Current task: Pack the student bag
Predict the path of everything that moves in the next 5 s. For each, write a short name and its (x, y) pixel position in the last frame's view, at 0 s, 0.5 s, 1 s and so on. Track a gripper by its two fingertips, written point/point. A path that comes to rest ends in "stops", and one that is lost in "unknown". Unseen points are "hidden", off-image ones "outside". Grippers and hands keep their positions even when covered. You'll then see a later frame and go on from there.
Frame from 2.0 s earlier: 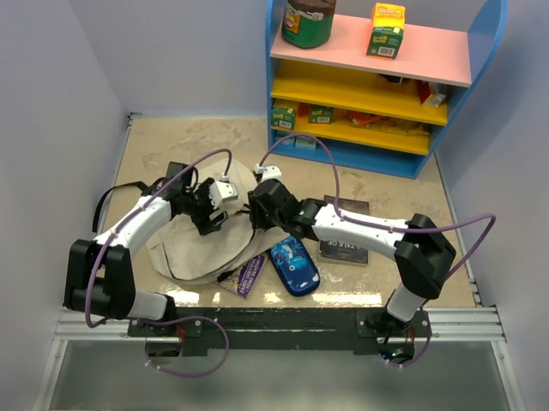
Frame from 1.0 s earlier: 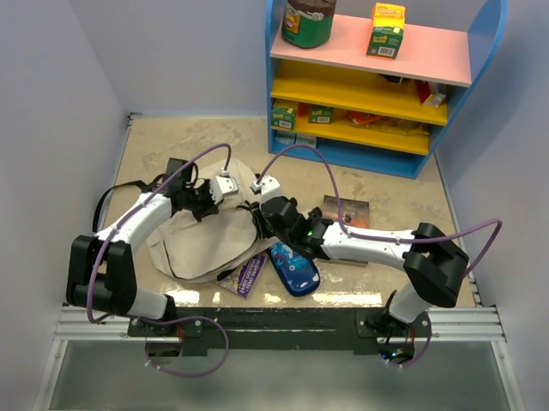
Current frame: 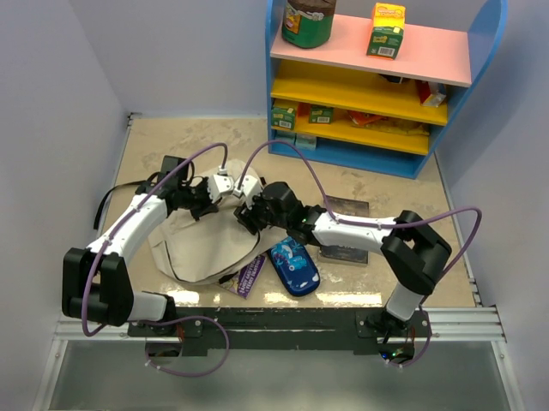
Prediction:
robot's right gripper: (239, 220)/(248, 206) (238, 211)/(243, 203) (239, 211)/(243, 204) (243, 209)/(243, 209) (247, 212)/(249, 209) (241, 210)/(246, 201) (241, 201)/(246, 193) (248, 200)/(248, 200) (253, 198)/(253, 198) (256, 196)/(256, 196) (244, 184)/(258, 173)

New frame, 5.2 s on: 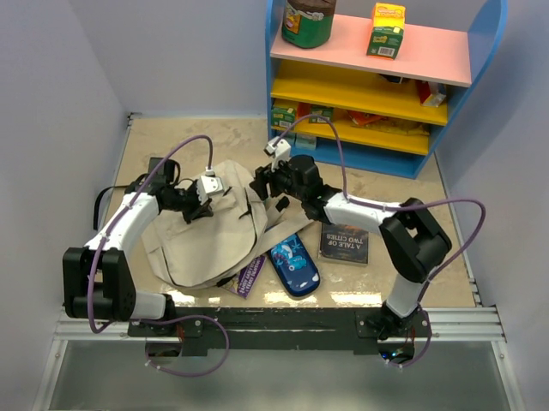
beige backpack: (208, 226) (208, 226) (208, 226) (208, 226) (208, 226) (208, 226) (208, 226) (206, 226) (208, 220) stops
robot's left gripper: (213, 213)/(213, 213) (213, 213)/(213, 213) (213, 213)/(213, 214) (213, 213)/(213, 214) (214, 214)/(214, 215) (214, 215)/(214, 215) (214, 215)/(214, 215) (215, 214)/(216, 214) (215, 203)/(215, 203) (215, 196)/(215, 196) (211, 198)/(211, 198)
robot's right gripper: (250, 184)/(265, 174) (258, 189)/(269, 179) (250, 220)/(255, 204) (247, 228)/(252, 211) (239, 219)/(243, 204) (240, 216)/(242, 212) (237, 212)/(237, 212) (247, 211)/(247, 211) (248, 219)/(248, 219) (235, 236)/(235, 236) (271, 195)/(271, 195)

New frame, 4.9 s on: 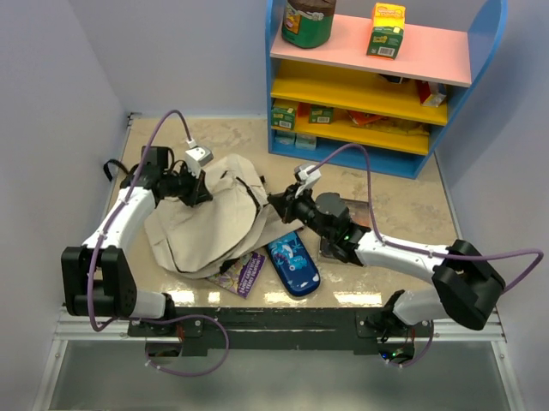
beige backpack: (208, 218) (207, 224) (207, 226) stops
robot's left gripper: (211, 196)/(211, 197) (204, 171)/(218, 188) (246, 179)/(249, 205) (255, 185)/(248, 211) (257, 197)/(251, 213) (250, 204)/(250, 204) (252, 198)/(251, 198) (261, 199)/(258, 211) (258, 204)/(255, 212) (260, 199)/(256, 212) (266, 203)/(263, 213)
robot's right gripper: (267, 198)/(267, 198) (271, 196)/(271, 196) (267, 201)/(267, 201) (261, 206)/(261, 206) (255, 208)/(255, 208) (256, 210)/(256, 210) (262, 212)/(262, 212) stops

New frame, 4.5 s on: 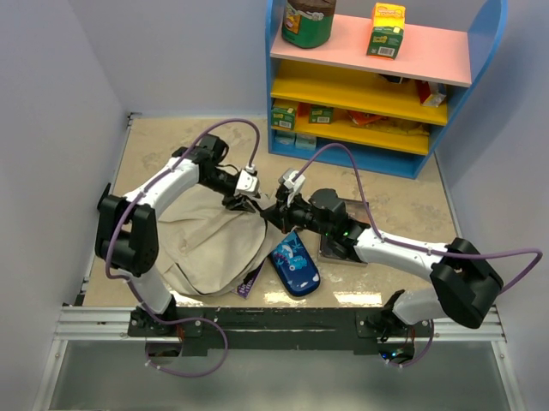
beige backpack: (207, 232) (208, 230) (208, 227) (205, 220) (201, 216) (197, 212) stops
robot's left gripper: (261, 198)/(256, 211) (266, 204)/(263, 212) (263, 197)/(263, 198) (250, 177)/(250, 178) (241, 169)/(241, 170) (229, 162)/(229, 162) (222, 158)/(231, 165) (231, 189)/(239, 198) (237, 197)/(250, 214) (231, 202)/(242, 215) (236, 211)/(236, 212)
robot's right gripper: (261, 213)/(261, 213) (260, 214)/(260, 214) (261, 215)/(261, 215) (252, 225)/(252, 225) (233, 255)/(233, 255) (201, 256)/(201, 256) (205, 264)/(213, 252) (234, 219)/(246, 206) (254, 224)/(267, 215) (254, 226)/(265, 218) (252, 230)/(262, 223)

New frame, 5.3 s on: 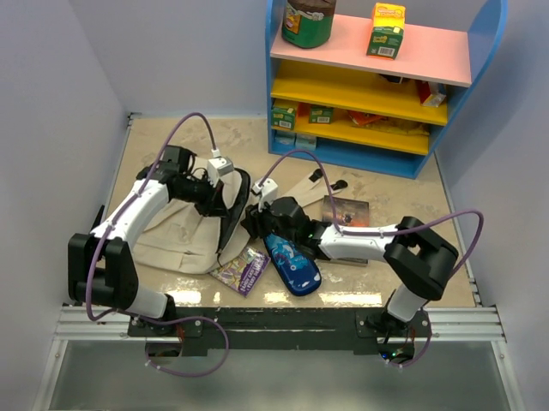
dark book, A Tale of Two Cities: (345, 230) (345, 230) (345, 230) (345, 230) (345, 230) (334, 227) (304, 204) (276, 203) (255, 208) (255, 222) (256, 223)
robot's left gripper: (229, 214)/(229, 214) (222, 196)/(222, 197) (222, 198)/(222, 199) (219, 208)/(220, 208) (219, 210)/(219, 210) (216, 209)/(217, 209) (215, 206)/(215, 206) (210, 205)/(210, 205) (208, 208)/(208, 208) (207, 211)/(207, 212) (210, 216)/(210, 216)
robot's right gripper: (242, 222)/(251, 215) (241, 227)/(248, 222) (276, 201)/(295, 200) (311, 230)/(338, 230) (324, 226)/(333, 226) (327, 223)/(328, 223) (304, 176)/(305, 176) (265, 156)/(266, 155) (247, 184)/(247, 184) (240, 211)/(241, 210) (242, 212)/(268, 201)

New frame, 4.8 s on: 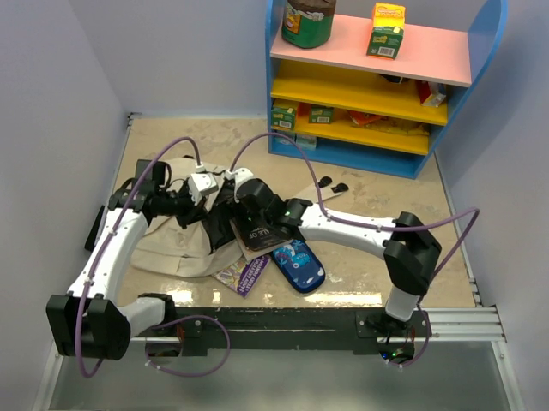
dark book, A Tale of Two Cities: (256, 223) (256, 223) (255, 223) (255, 223) (243, 228) (241, 230) (241, 230) (241, 230) (232, 230) hidden hidden
robot's left gripper: (209, 215)/(209, 216) (211, 215)/(211, 216) (214, 214)/(214, 214) (221, 210)/(221, 211) (234, 211)/(234, 211) (230, 228)/(230, 229) (230, 228)/(230, 229) (230, 227)/(230, 227) (230, 227)/(230, 227) (227, 228)/(227, 228) (226, 220)/(226, 220)
robot's right gripper: (221, 227)/(246, 213) (271, 219)/(296, 215) (266, 217)/(284, 216) (260, 216)/(274, 216) (252, 215)/(263, 214) (246, 216)/(263, 213) (271, 211)/(290, 211) (263, 233)/(277, 236) (254, 233)/(257, 234) (225, 230)/(229, 231) (210, 221)/(213, 222)

